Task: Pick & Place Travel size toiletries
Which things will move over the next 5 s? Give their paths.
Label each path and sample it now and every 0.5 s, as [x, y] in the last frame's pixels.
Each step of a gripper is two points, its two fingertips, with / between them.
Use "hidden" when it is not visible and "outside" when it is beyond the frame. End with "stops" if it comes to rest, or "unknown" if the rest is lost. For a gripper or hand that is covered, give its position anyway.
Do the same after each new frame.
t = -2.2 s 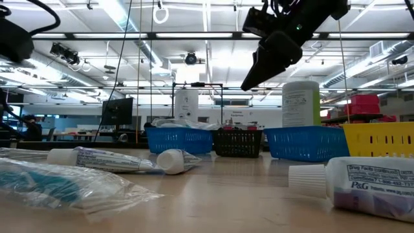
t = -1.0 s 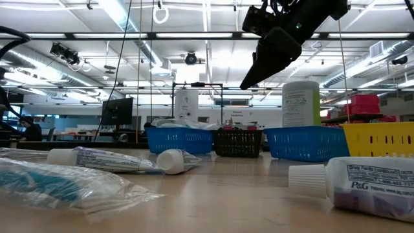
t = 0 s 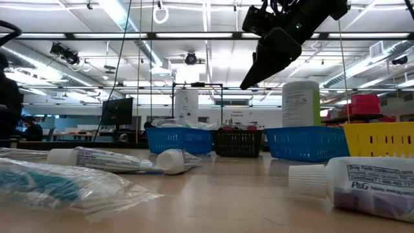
black plastic basket: [237, 143] [237, 143] [237, 143] [237, 143] [237, 143] [237, 143] [235, 144] [230, 143] stops
small black clip: hidden hidden hidden hidden [217, 71] [242, 109] hidden hidden hidden hidden hidden
robot's left gripper: outside outside outside [99, 96]/[98, 96] [218, 75]/[219, 75] [242, 128]/[243, 129] [242, 134]/[242, 135] [238, 135]/[237, 140] [236, 101]/[235, 106] [181, 34]/[181, 31] [152, 54]/[151, 49]
robot's right gripper: [242, 88]/[241, 88] [242, 88]/[241, 88] [242, 88]/[241, 88] [263, 94]/[263, 90] [324, 92]/[328, 89] [332, 102]/[336, 98] [342, 111]/[345, 107] [336, 110]/[339, 107] [334, 110]/[336, 107] [290, 95]/[292, 94] [254, 63]/[252, 70]

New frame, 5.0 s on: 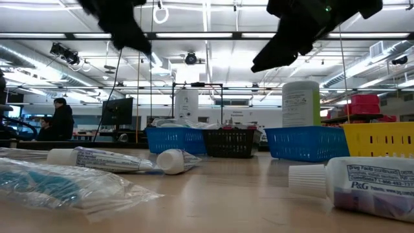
tweezers in clear wrapper: [21, 155] [21, 155] [21, 155] [21, 155] [21, 155] [30, 154] [88, 124] [190, 47] [197, 68] [197, 71] [250, 88]
robot's left gripper: [152, 54]/[151, 49] [142, 92]/[138, 84] [139, 87]/[135, 79] [63, 139]/[59, 135] [22, 156]/[27, 152] [28, 161]/[28, 160] [109, 122]/[109, 121] [197, 51]/[198, 50] [203, 65]/[204, 65] stops
robot's right gripper: [254, 63]/[252, 70] [250, 72]/[250, 78] [252, 76]/[250, 82] [260, 89]/[257, 94] [267, 103]/[266, 108] [267, 103]/[266, 108] [244, 72]/[244, 80] [211, 42]/[213, 55] [200, 49]/[201, 57] [201, 57]/[201, 58] [246, 75]/[247, 76]

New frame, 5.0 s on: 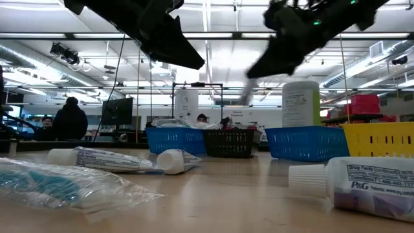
tweezers in clear wrapper: [250, 88] [296, 108] [300, 126] hidden hidden hidden hidden hidden hidden hidden hidden
white and purple toothpaste tube: [367, 186] [367, 186] [367, 186] [367, 186] [367, 186] [367, 186] [367, 186] [369, 186] [365, 152] [354, 98] hidden
robot's right gripper: [246, 75]/[247, 76] [297, 107]/[299, 108] [293, 116]/[297, 119] [263, 35]/[263, 48] [238, 10]/[236, 25] [273, 36]/[262, 59] outside/[275, 0] outside/[354, 164] outside/[382, 201] [352, 61]/[346, 64] [404, 98]/[398, 98]

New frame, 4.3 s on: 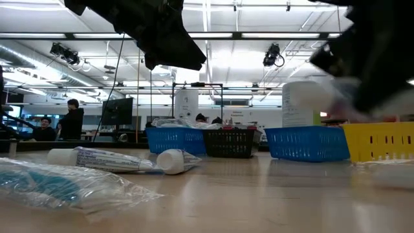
wrapped red toothbrush: [397, 176] [397, 176] [397, 176] [397, 176] [393, 170] [373, 149] [341, 117] [309, 85] [301, 79] [297, 80] [291, 83]
robot's left gripper: [202, 68]/[206, 61] [202, 68]/[206, 61] [202, 68]/[206, 61] [202, 68]/[206, 61] [202, 68]/[206, 61] [202, 67]/[206, 60] [220, 32]/[221, 17] [260, 27]/outside [254, 57]/[259, 42] [255, 55]/[259, 45] [254, 57]/[257, 49]
robot's right gripper: [360, 110]/[349, 113] [393, 70]/[388, 71] [409, 108]/[397, 106] outside/[384, 51] outside [411, 93]/[409, 94] [311, 60]/[310, 60] [284, 71]/[283, 71] [277, 64]/[276, 64] [272, 67]/[271, 67] [275, 63]/[268, 64]

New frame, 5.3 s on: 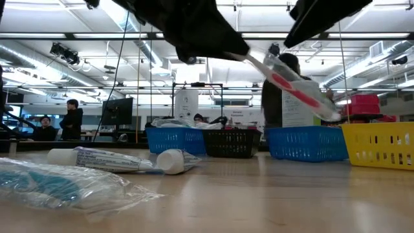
wrapped red toothbrush: [288, 85] [212, 99] [184, 115] [182, 115] [182, 115] [172, 122] [161, 126] [156, 125] stops
robot's left gripper: [244, 57]/[247, 52] [180, 60]/[185, 60] [171, 100]/[176, 101] [161, 105]/[166, 106] [173, 94]/[179, 95] [168, 102]/[177, 104] [168, 105]/[179, 107] [189, 98]/[196, 92] [154, 67]/[154, 49] [156, 67]/[155, 46] [121, 78]/[100, 50]
robot's right gripper: [294, 41]/[286, 46] [306, 33]/[298, 41] [306, 32]/[298, 41] [306, 32]/[298, 40] [306, 32]/[299, 41] [306, 32]/[299, 41] [302, 39]/[295, 48] [303, 68]/[289, 79] [293, 64]/[280, 78] [318, 86]/[303, 94] [319, 90]/[308, 97]

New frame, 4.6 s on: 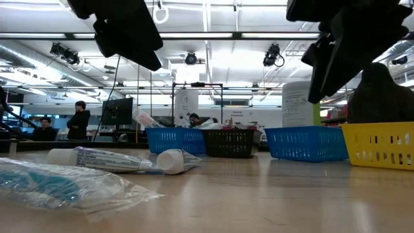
wrapped teal toothbrush: [57, 186] [51, 184] [45, 182] [51, 179] [66, 175] stops
robot's left gripper: [158, 68]/[159, 48] [88, 96]/[49, 67] outside outside outside [24, 143]/outside outside outside outside outside [140, 30]/[137, 27]
robot's right gripper: [325, 94]/[312, 101] [316, 87]/[306, 95] [311, 80]/[300, 90] [312, 80]/[299, 90] [320, 84]/[307, 92] outside [385, 76]/[370, 85] [369, 63]/[355, 74] [368, 61]/[354, 73] [326, 43]/[317, 53] outside

